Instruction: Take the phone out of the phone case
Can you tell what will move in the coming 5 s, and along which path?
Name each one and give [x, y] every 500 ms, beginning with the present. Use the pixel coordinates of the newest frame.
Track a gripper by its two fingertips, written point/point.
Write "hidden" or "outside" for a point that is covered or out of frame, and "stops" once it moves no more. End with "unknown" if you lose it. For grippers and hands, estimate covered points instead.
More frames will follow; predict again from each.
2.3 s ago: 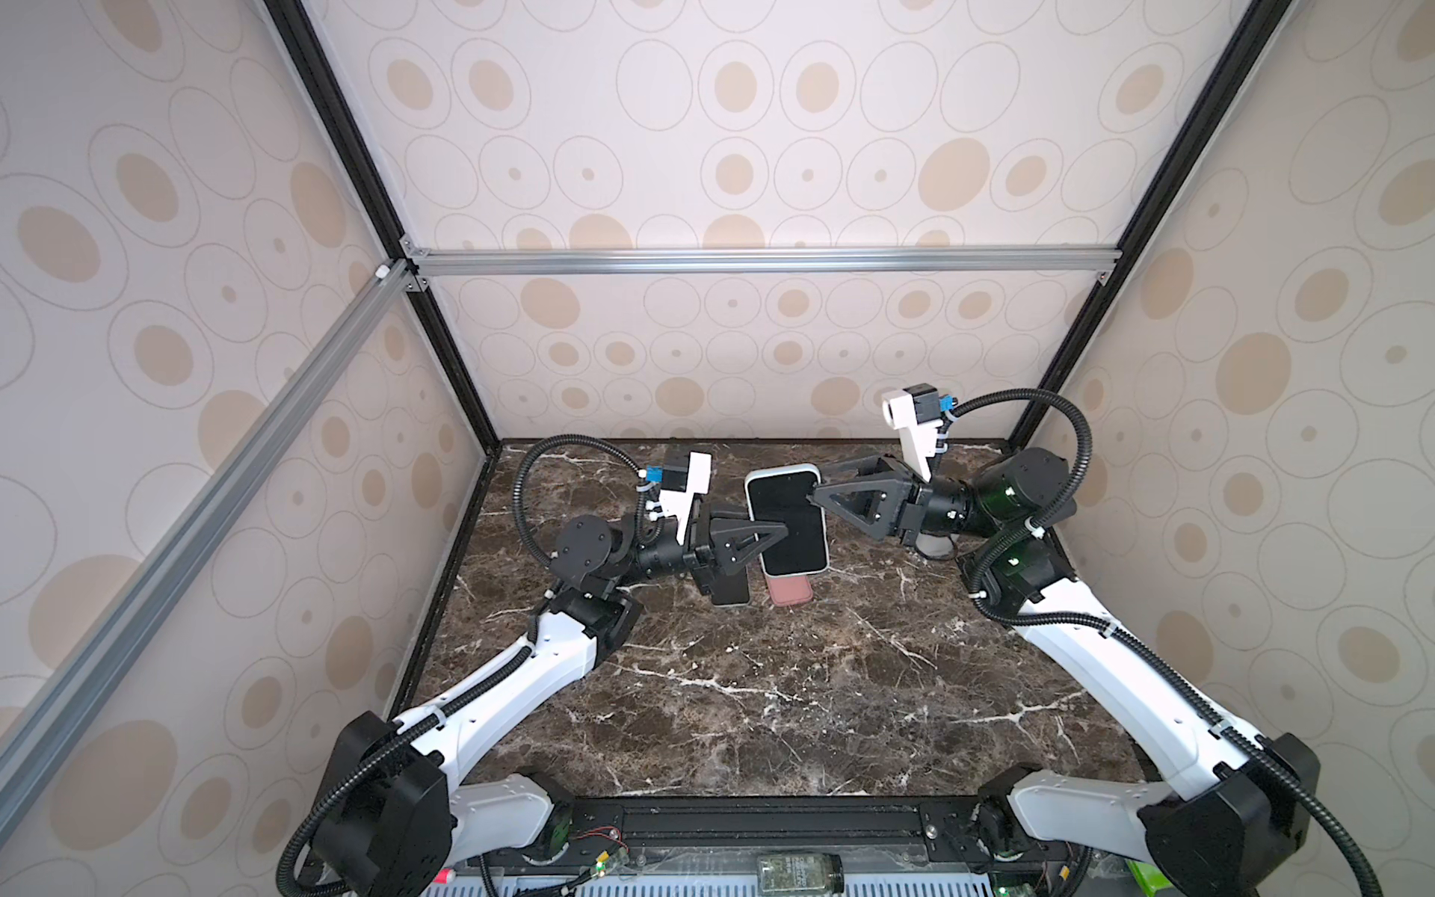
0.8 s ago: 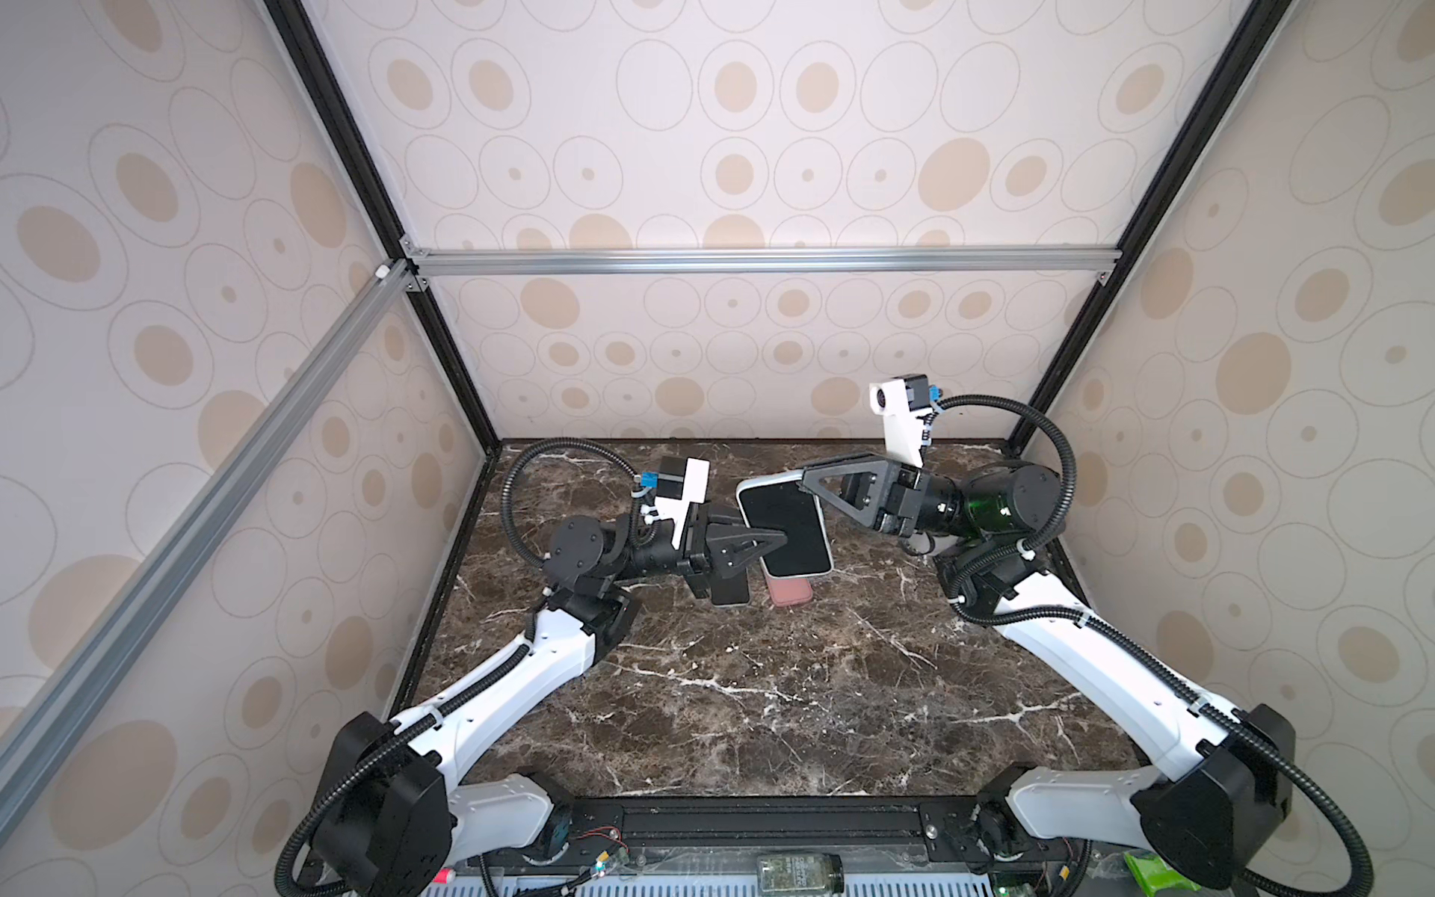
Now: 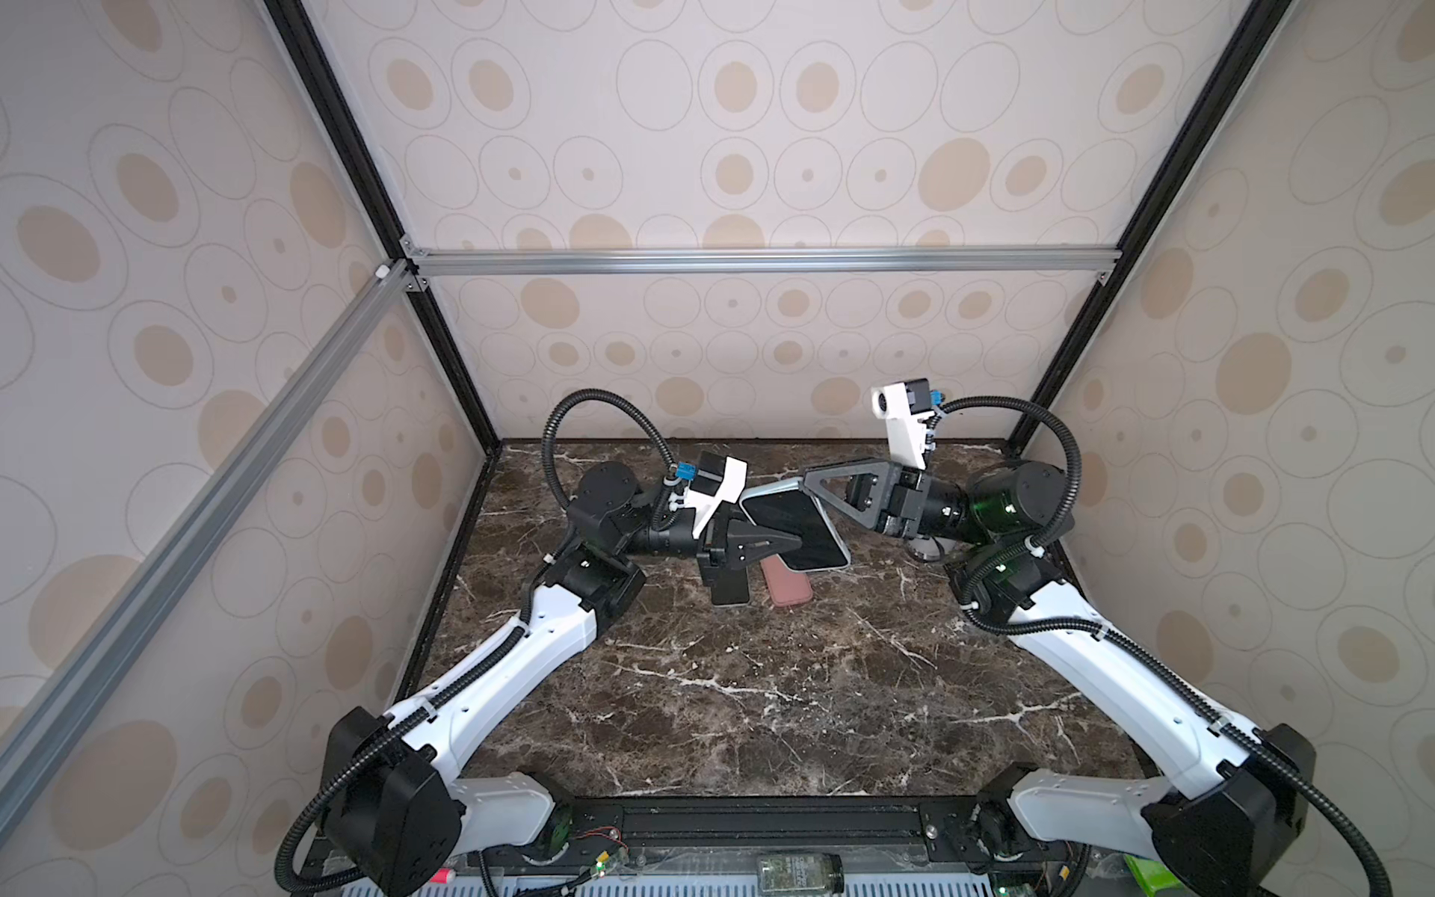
black phone in pale blue case: [796, 525] [794, 529] [792, 531] [787, 525] [762, 510] [758, 491] [765, 489] [767, 506] [767, 517] [767, 520] [767, 532]
robot's left gripper: [802, 531]/[801, 540] [800, 537]/[800, 545] [796, 537]/[796, 545] [791, 532]/[793, 539] [756, 508]/[758, 516] [761, 498]/[762, 505] [769, 488]/[770, 495] [769, 515]/[770, 521] [768, 525]/[768, 531] [768, 526]/[768, 532] [770, 538]/[769, 544]
robot's right gripper: [800, 481]/[796, 480] [801, 485]/[799, 484] [801, 485]/[800, 485] [804, 475]/[804, 475] [849, 500]/[859, 486] [843, 550]/[847, 516] [824, 576]/[823, 534] [814, 570]/[813, 536] [804, 567]/[803, 540] [802, 573]/[801, 562] [798, 588]/[797, 579]

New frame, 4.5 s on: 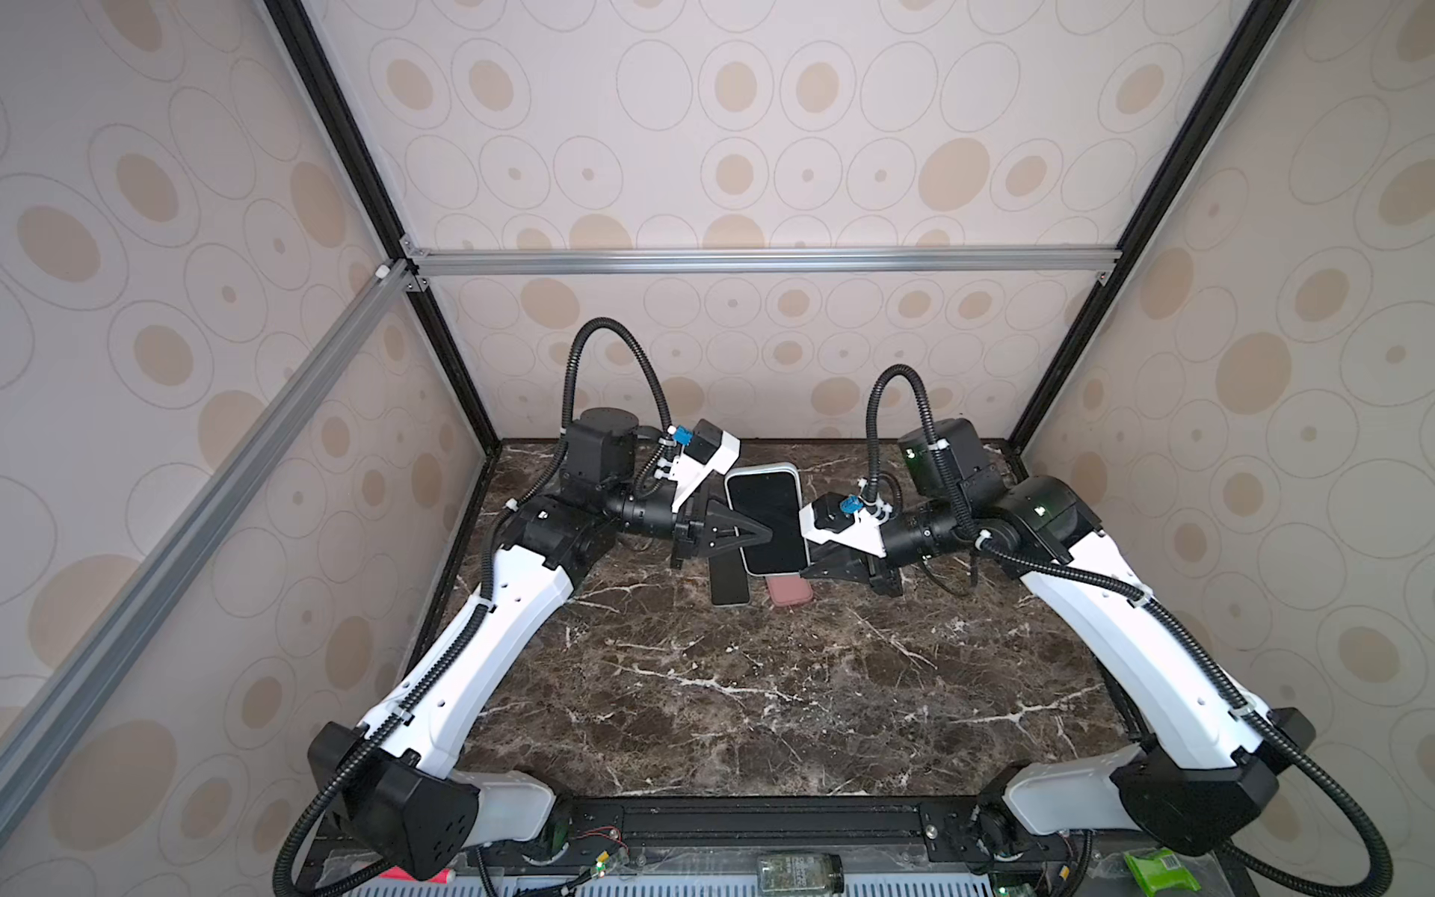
black phone in pale blue case: [767, 520] [767, 532] [778, 552] [783, 561] [780, 552] [751, 518] stops
robot's left gripper: [768, 526]/[768, 532] [770, 538]/[769, 544] [783, 564]/[781, 571] [784, 569]/[782, 576] [781, 556]/[780, 564] [757, 523]/[756, 531] [757, 528]/[756, 536] stops
robot's right gripper: [802, 573]/[801, 562] [798, 588]/[797, 579] [808, 610]/[807, 601] [808, 608]/[807, 601] [816, 606]/[822, 583] [819, 568]/[836, 540] [807, 545]/[821, 518] [790, 552]/[802, 526] [799, 544]/[812, 523] [814, 565]/[827, 540] [803, 568]/[815, 544]

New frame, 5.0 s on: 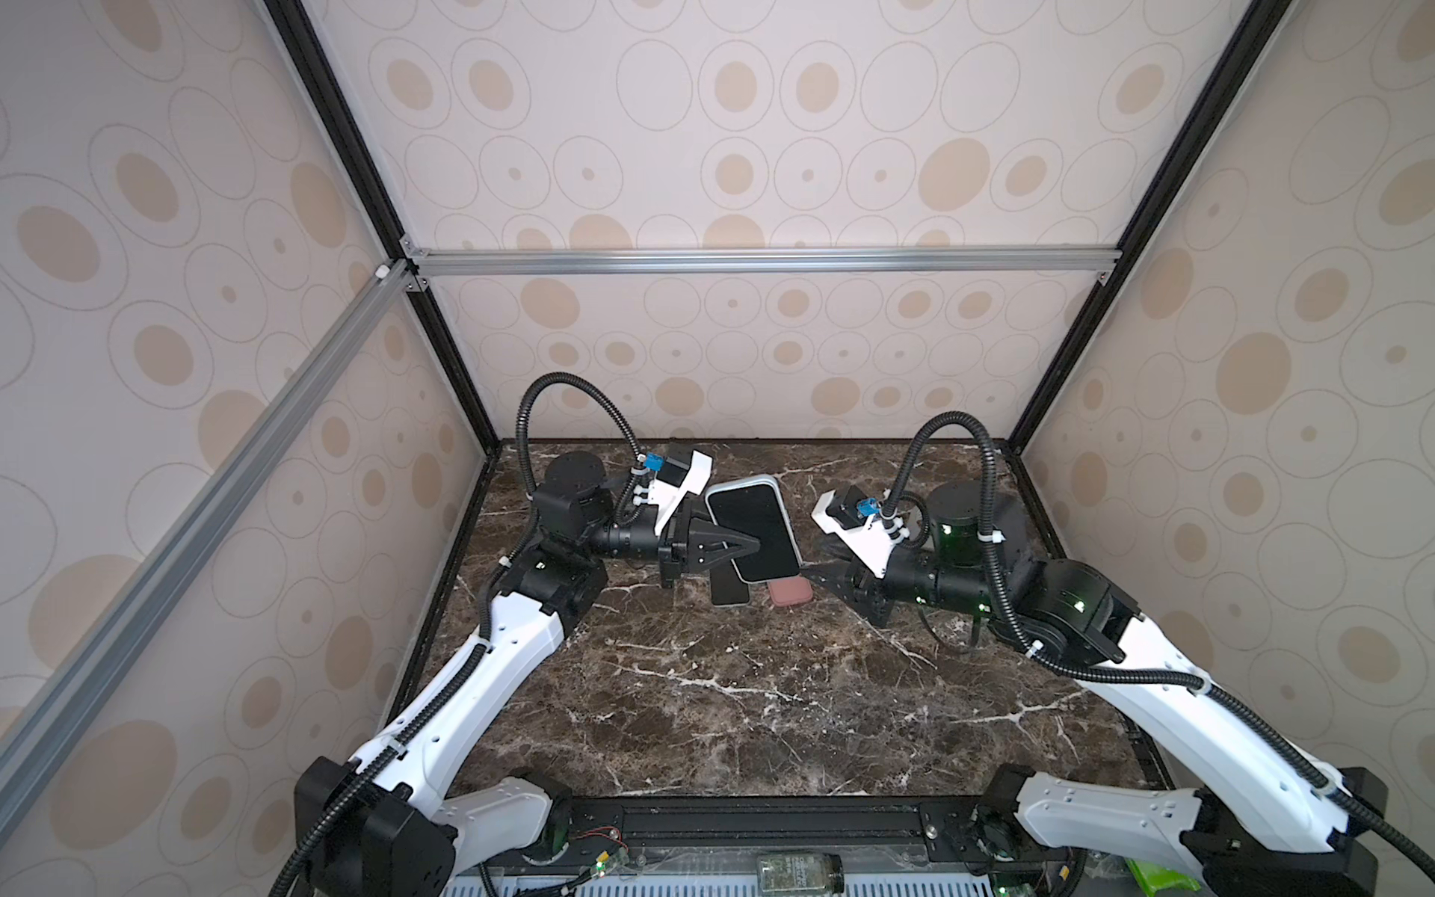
robot's right gripper: [803, 568]/[815, 544] [801, 566]/[814, 543] [807, 562]/[820, 539] [806, 563]/[818, 541] [807, 566]/[818, 543] [806, 569]/[817, 546] [798, 571]/[809, 549] [801, 562]/[814, 540] [797, 557]/[809, 536] [794, 546]/[807, 529] [787, 537]/[801, 521]

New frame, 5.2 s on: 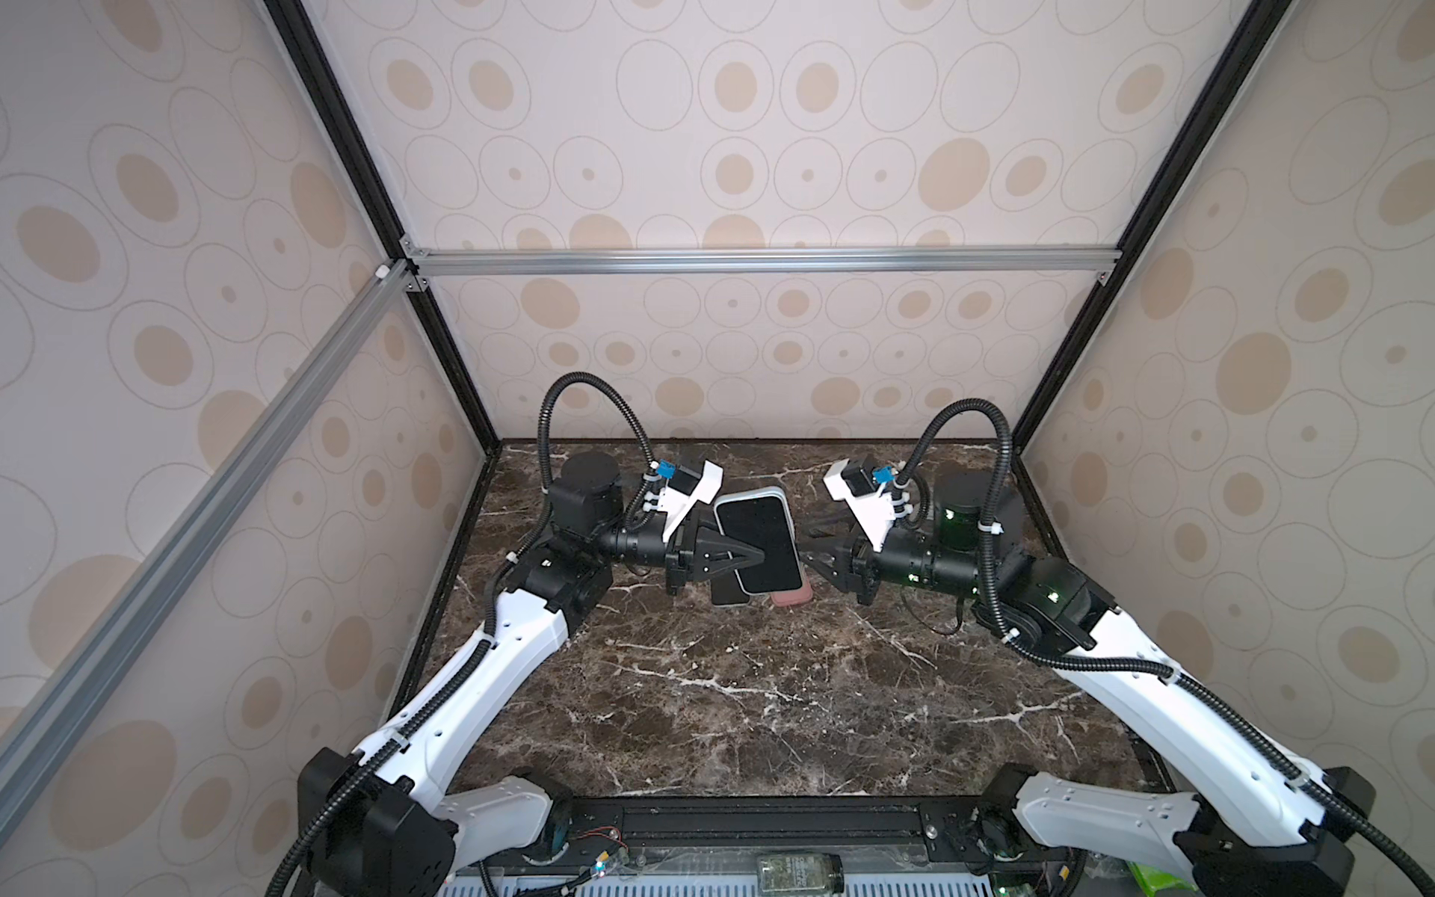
black phone in pale blue case: [760, 543] [761, 548] [760, 546] [760, 544] [761, 541] [760, 539] [749, 553] [738, 567] stops
robot's left gripper: [766, 552]/[765, 559] [769, 558]/[768, 566] [768, 553]/[767, 560] [768, 551]/[767, 558] [769, 551]/[768, 557] [769, 546]/[769, 552] [766, 549]/[766, 555] [755, 572]/[765, 587] stops
robot's right gripper: [788, 546]/[800, 528] [791, 557]/[797, 539] [788, 550]/[792, 534] [787, 552]/[793, 533] [789, 550]/[796, 528] [786, 544]/[790, 535] [784, 548]/[784, 547] [757, 587]/[757, 587] stops

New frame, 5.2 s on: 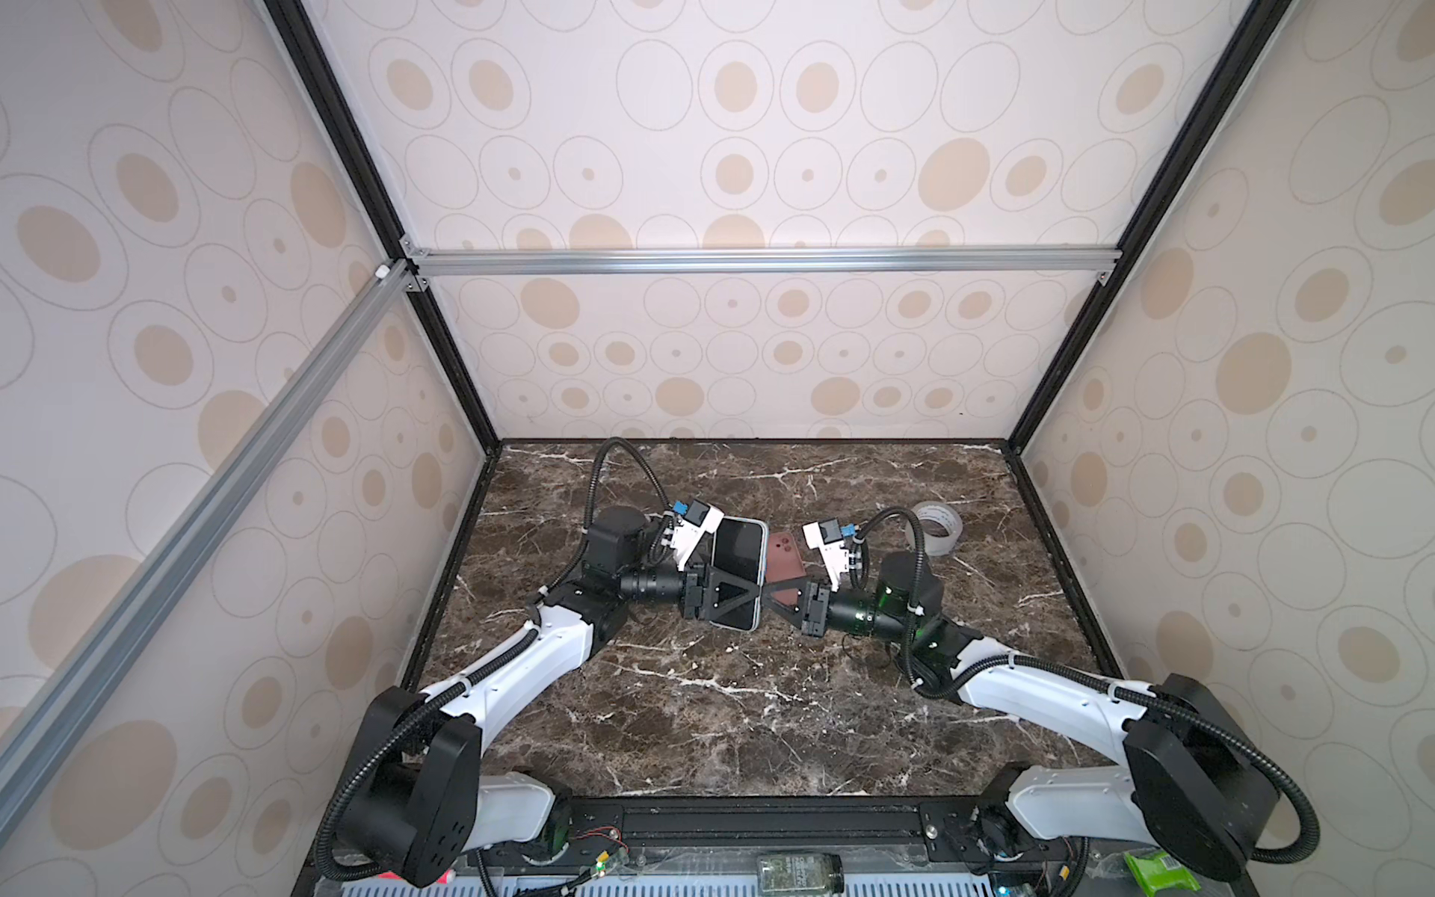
black phone in pale blue case: [735, 574] [735, 608] [738, 628] stops
robot's left gripper: [745, 576]/[757, 590] [737, 612]/[754, 624] [732, 628]/[757, 640] [723, 643]/[755, 654] [724, 645]/[757, 656] [722, 640]/[753, 652] [722, 637]/[749, 648] [727, 631]/[750, 643] [726, 631]/[752, 646] [722, 639]/[750, 655] [723, 656]/[753, 675]
robot's right gripper: [756, 591]/[756, 591] [755, 623]/[755, 623] [755, 643]/[755, 643] stops

